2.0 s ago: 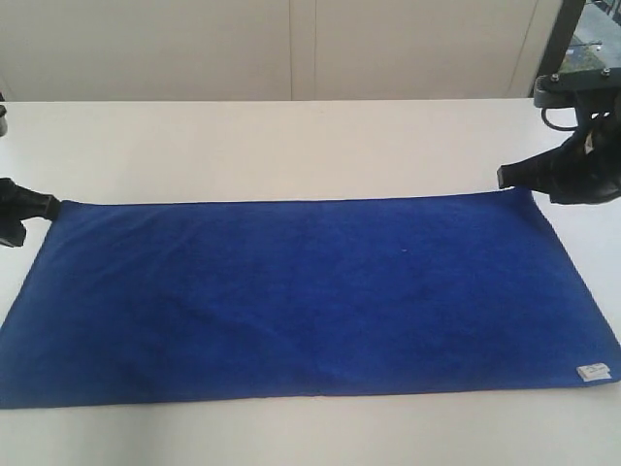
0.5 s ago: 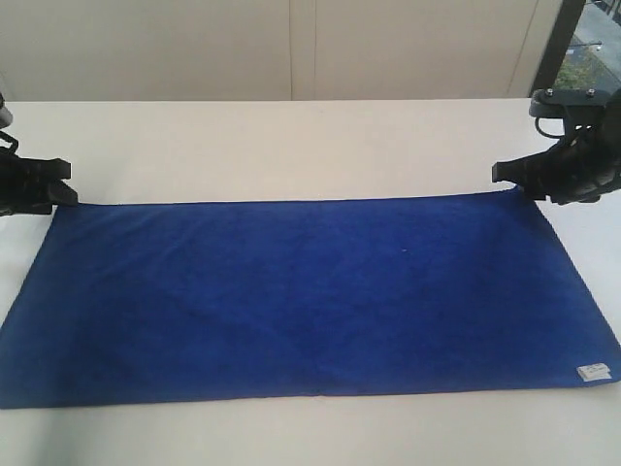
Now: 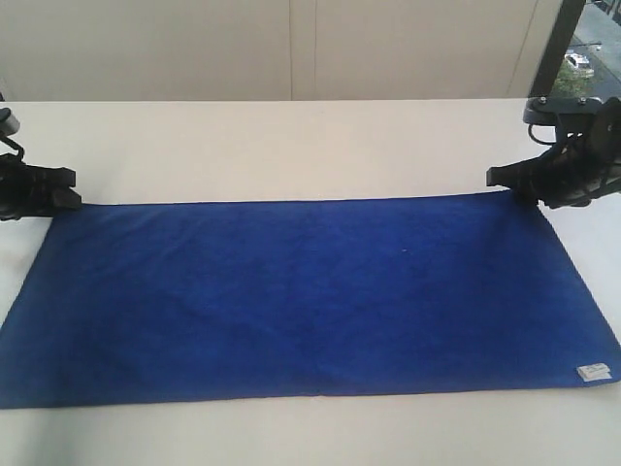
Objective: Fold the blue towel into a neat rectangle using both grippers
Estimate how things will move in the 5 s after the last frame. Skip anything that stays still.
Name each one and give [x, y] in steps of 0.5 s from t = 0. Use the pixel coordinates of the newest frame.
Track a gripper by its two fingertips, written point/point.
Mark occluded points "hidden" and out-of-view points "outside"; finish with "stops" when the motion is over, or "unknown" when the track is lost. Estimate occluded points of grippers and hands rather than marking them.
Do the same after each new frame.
blue towel: [301, 299] [301, 299] [304, 297] [307, 292] [316, 244] [316, 206] [317, 241] [319, 294] [314, 312] [303, 306] [301, 294]
robot's left gripper: [59, 216]/[88, 204] [63, 213]/[88, 204] [78, 212]/[82, 210] [84, 178]/[86, 177] [48, 102]/[51, 101] outside outside outside outside outside [2, 217]/[6, 216]
robot's right gripper: [513, 198]/[546, 200] [508, 198]/[539, 200] [522, 198]/[524, 198] [536, 180]/[537, 180] [584, 108]/[586, 108] outside outside outside outside [575, 189]/[576, 189] [549, 190]/[550, 190]

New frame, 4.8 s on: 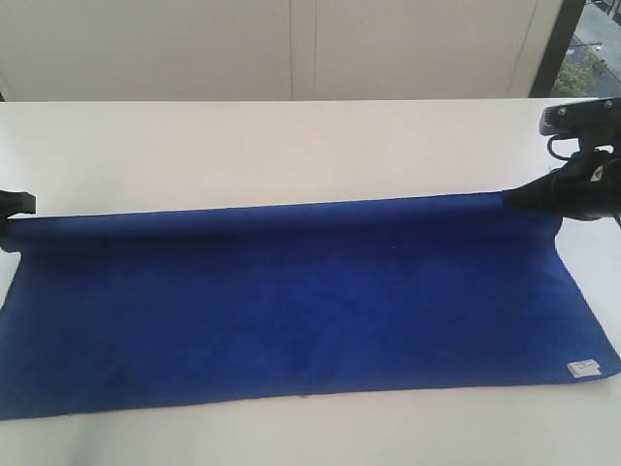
blue towel: [296, 303] [310, 282] [316, 274] [306, 274] [302, 272] [301, 271] [303, 273] stops
robot's left gripper: outside/[4, 229] [13, 184]/[17, 183] [55, 192]/[59, 191] [41, 187]/[72, 182] [35, 187]/[82, 179] [23, 154]/[71, 149] [43, 214]/[91, 209] [35, 187]/[85, 180] [36, 143]/[39, 142] outside outside
robot's right gripper: [550, 195]/[551, 195] [571, 180]/[572, 180] [568, 173]/[569, 173] [564, 167]/[590, 168] [557, 195]/[598, 197] [576, 187]/[616, 191] [576, 187]/[616, 192] [575, 198]/[615, 204] [573, 240]/[588, 242] [591, 291]/[591, 291] [598, 331]/[599, 331]

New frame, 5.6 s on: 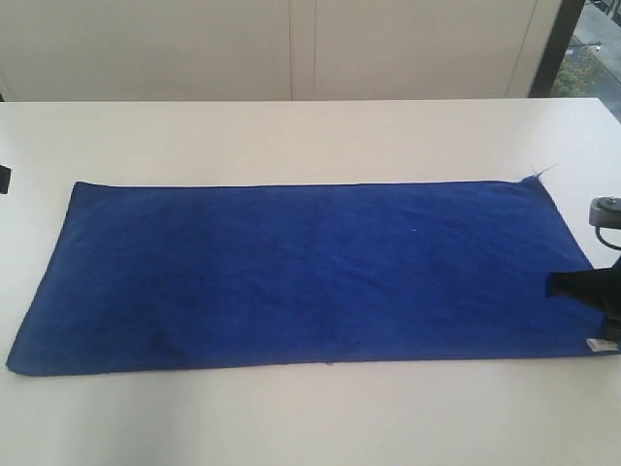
blue towel: [311, 277] [322, 282] [330, 287] [330, 287] [330, 287] [330, 287] [334, 287] [366, 285] [441, 279] [390, 264] [309, 272]
robot's right gripper: [613, 347]/[613, 347] outside outside outside [612, 261]/[619, 262] [580, 271]/[619, 279] [584, 274]/[607, 279] outside outside [558, 96]/[560, 96] [306, 102]/[308, 102]

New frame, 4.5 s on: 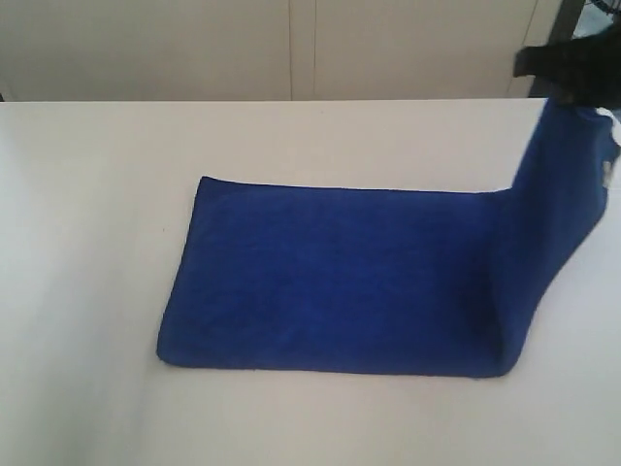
blue towel: [390, 264] [309, 272] [304, 282] [304, 282] [304, 282] [305, 281] [329, 279] [371, 274] stops
robot's left gripper: outside outside outside outside outside outside outside outside [61, 253]/[65, 253] [115, 238]/[118, 237] [219, 273]/[222, 273]
robot's right gripper: [558, 96]/[560, 96] [306, 102]/[308, 102] [197, 234]/[199, 234] [163, 247]/[197, 233] [274, 198]/[297, 185] [368, 202]/[386, 192] [419, 217]/[421, 216] [471, 231]/[472, 231] [460, 237]/[475, 232] [457, 214]/[498, 204] [492, 216]/[535, 207]

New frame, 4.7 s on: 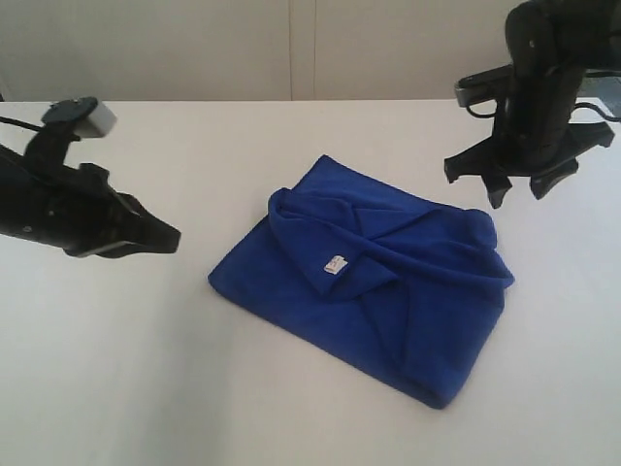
blue towel: [372, 278] [371, 278] [371, 278] [316, 275] [301, 272] [292, 271] [293, 271] [292, 271] [292, 271] [292, 271] [294, 277]
robot's left gripper: [174, 243]/[177, 243] [239, 274]/[242, 274] [236, 276]/[238, 277] [176, 248]/[178, 249] [159, 240]/[162, 240] [155, 237]/[158, 238] [155, 237]/[157, 238] [154, 202]/[157, 203] [246, 317]/[249, 319] [282, 340]/[284, 342] [280, 372]/[283, 374]
robot's right gripper: [490, 202]/[533, 193] [491, 228]/[533, 219] [488, 234]/[530, 225] [490, 229]/[532, 220] [481, 231]/[521, 222] [439, 258]/[455, 255] [450, 272]/[467, 270] [452, 233]/[470, 231] [431, 250]/[431, 250] [437, 259]/[437, 259] [431, 272]/[431, 271]

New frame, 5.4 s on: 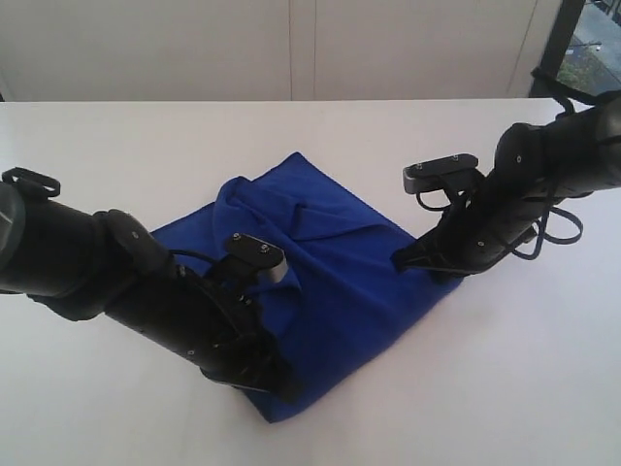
blue towel: [295, 282] [303, 301] [307, 309] [308, 313] [309, 314] [310, 309] [318, 279] [326, 266] stops
robot's left gripper: [280, 388]/[283, 389] [256, 410]/[259, 412] [272, 370]/[275, 372] [208, 262]/[211, 263] [171, 262]/[174, 262] [193, 252]/[196, 252] [220, 207]/[223, 207] [235, 182]/[238, 181] [184, 180]/[187, 179] [223, 273]/[226, 274] [236, 327]/[239, 328]
robot's right gripper: [438, 285]/[438, 284] [463, 321]/[463, 321] [464, 272]/[465, 272] [452, 220]/[453, 220] [397, 191]/[397, 191] [344, 203]/[344, 203] [380, 191]/[381, 191] [394, 186]/[394, 186] [428, 181]/[428, 181] [452, 270]/[453, 270] [451, 311]/[452, 311]

